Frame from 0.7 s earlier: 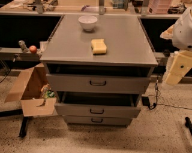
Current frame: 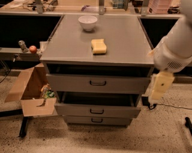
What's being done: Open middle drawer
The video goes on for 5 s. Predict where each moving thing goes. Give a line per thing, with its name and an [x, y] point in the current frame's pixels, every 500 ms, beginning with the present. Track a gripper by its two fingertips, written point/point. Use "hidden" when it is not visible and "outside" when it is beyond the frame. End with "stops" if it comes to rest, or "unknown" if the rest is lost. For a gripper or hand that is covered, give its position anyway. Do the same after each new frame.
gray drawer with black handle: [97, 106] [97, 106] [97, 106] [97, 106] [97, 106] [97, 106] [97, 106] [97, 106] [97, 109] [97, 112] [97, 113]
robot gripper: [148, 55]/[152, 102] [141, 70]/[144, 113] [133, 85]/[136, 124] [126, 100]/[129, 135] [122, 107]/[124, 139] [119, 105]/[120, 133] [117, 104]/[117, 128] [114, 105]/[114, 123] [114, 109]/[114, 122] [114, 114]/[115, 123] [114, 115]/[114, 124]

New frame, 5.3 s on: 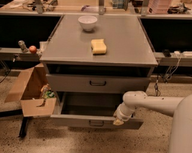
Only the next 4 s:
gray drawer with black handle: [97, 113] [97, 113] [97, 113] [97, 113] [96, 116] [96, 119] [96, 121] stops
robot gripper: [114, 115]/[114, 124] [114, 114]/[115, 127] [114, 111]/[116, 135] [116, 114]/[117, 143] [116, 120]/[117, 144] [116, 128]/[116, 142] [115, 132]/[116, 142] [115, 132]/[116, 146] [115, 128]/[118, 152]

